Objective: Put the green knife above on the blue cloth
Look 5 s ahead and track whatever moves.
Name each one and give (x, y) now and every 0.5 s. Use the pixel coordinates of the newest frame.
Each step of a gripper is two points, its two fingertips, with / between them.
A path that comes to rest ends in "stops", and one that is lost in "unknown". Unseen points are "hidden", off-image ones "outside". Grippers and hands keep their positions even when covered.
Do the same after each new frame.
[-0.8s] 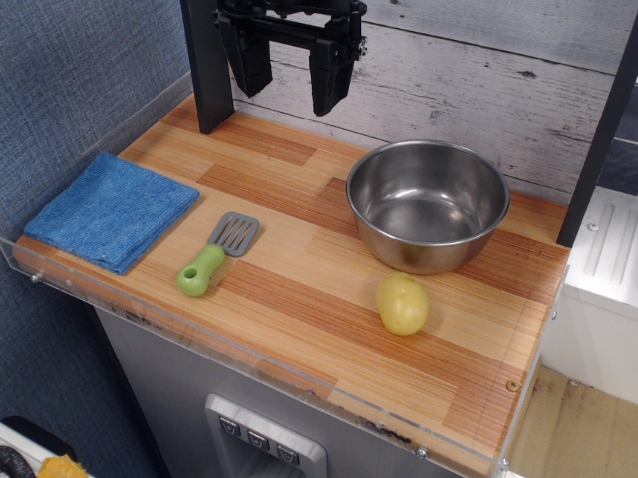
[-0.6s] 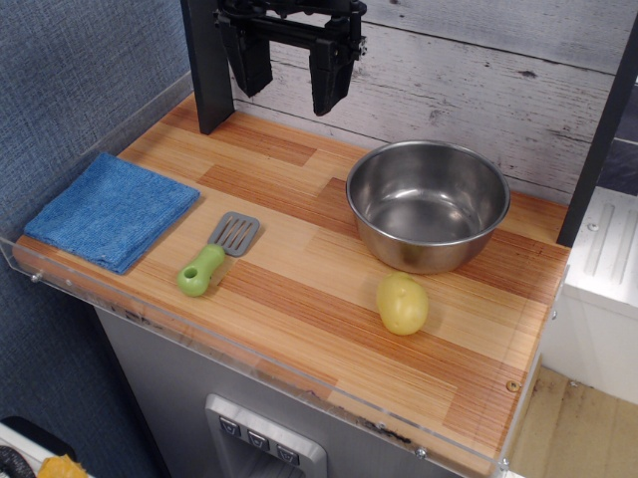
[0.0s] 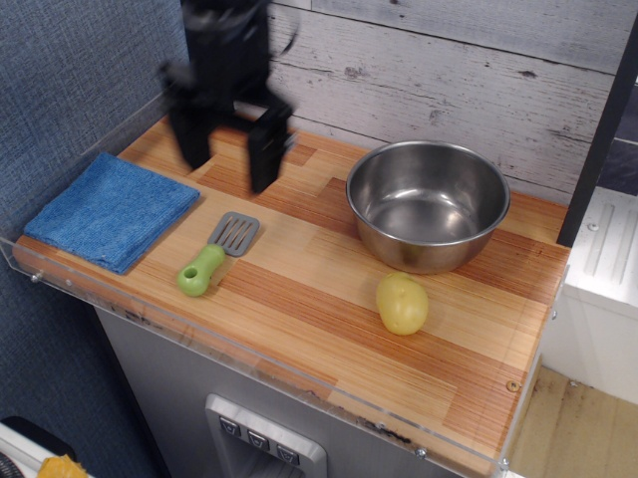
green-handled grey spatula: (218, 252) (218, 252) (218, 253) (218, 253) (203, 234) (167, 193) (127, 190) (97, 190) (104, 205) (107, 211) (107, 211)
black robot gripper: (197, 166)/(261, 190) (157, 225)/(216, 252) (163, 247)/(212, 268) (170, 268)/(208, 284) (158, 260)/(191, 274) (119, 218)/(153, 234) (83, 215)/(116, 228) (54, 212)/(88, 224) (52, 211)/(98, 222) (73, 178)/(125, 193) (169, 151)/(225, 171)

